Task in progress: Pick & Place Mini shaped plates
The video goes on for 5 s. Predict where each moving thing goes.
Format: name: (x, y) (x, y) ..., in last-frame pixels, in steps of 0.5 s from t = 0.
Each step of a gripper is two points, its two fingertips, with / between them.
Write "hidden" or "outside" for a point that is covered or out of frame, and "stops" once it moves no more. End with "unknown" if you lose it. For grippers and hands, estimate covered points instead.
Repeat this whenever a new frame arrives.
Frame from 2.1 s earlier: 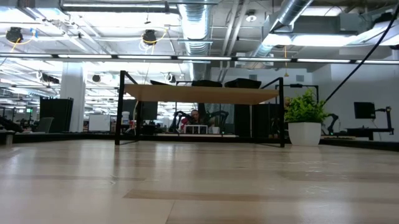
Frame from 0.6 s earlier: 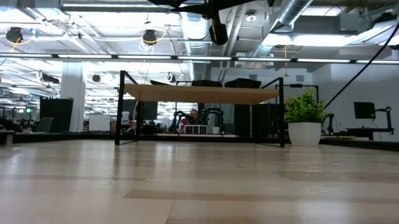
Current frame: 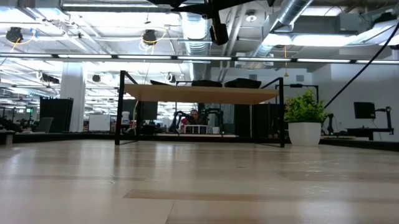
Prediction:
robot's left gripper: outside outside/(145, 2) outside outside outside outside outside outside outside outside outside
robot's right gripper: (169, 6)/(170, 8) (169, 6)/(170, 9) (169, 5)/(169, 8) (169, 5)/(169, 8) (169, 5)/(169, 8) (169, 5)/(169, 8) (169, 5)/(169, 8) (169, 4)/(169, 7) (168, 2)/(170, 10) outside/(170, 9) outside/(173, 2)

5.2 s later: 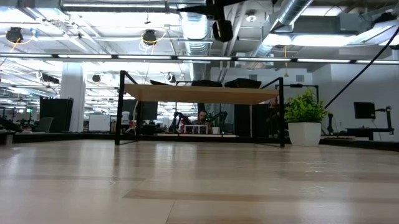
robot's left gripper: outside outside outside (174, 39)/(174, 39) (174, 65)/(174, 65) (170, 73)/(170, 73) (170, 77)/(170, 77) (170, 77)/(170, 77) (169, 77)/(170, 77) (166, 50)/(167, 49) (141, 12)/(141, 8)
robot's right gripper: outside/(175, 8) outside/(176, 10) outside (261, 2)/(265, 5) (258, 24)/(263, 25) (254, 32)/(260, 32) (255, 33)/(260, 33) (255, 33)/(260, 33) (255, 33)/(260, 33) (253, 31)/(258, 31) (242, 25)/(245, 28)

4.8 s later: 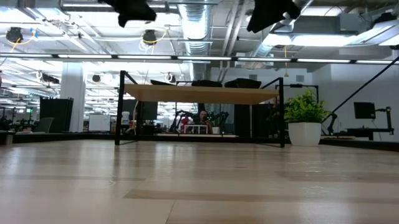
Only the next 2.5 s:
robot's left gripper: (156, 21)/(157, 19) (113, 9)/(112, 4) (99, 29)/(97, 24) (106, 62)/(105, 58) (109, 69)/(108, 65) (109, 69)/(108, 65)
robot's right gripper: (248, 27)/(253, 28) (242, 8)/(244, 14) (291, 12)/(287, 20) (318, 43)/(312, 50) (318, 46)/(313, 53) (326, 38)/(318, 46)

